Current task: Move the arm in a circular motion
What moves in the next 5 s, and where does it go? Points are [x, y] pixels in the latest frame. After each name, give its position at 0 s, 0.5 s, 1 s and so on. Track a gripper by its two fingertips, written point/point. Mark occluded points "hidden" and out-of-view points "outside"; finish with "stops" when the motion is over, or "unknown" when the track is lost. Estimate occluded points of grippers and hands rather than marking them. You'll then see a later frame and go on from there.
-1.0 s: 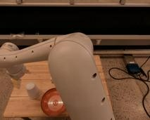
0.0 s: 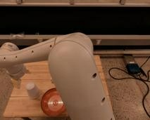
robot's right gripper: [18, 89]/[28, 74] [18, 89]/[28, 74] [18, 89]/[28, 74] [14, 92]/[25, 76] [19, 105]/[31, 87] [35, 112]/[49, 95] [59, 112]/[73, 98] [76, 96]/[89, 85] [75, 80]/[85, 70] [64, 71]/[72, 61] [49, 67]/[55, 56]

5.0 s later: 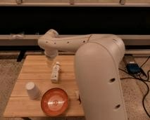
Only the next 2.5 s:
robot's right gripper: [49, 67]/[55, 56] [32, 72]/[37, 59] [18, 85]/[22, 70] [18, 101]/[25, 82] [34, 109]/[43, 89] [54, 109]/[64, 92]

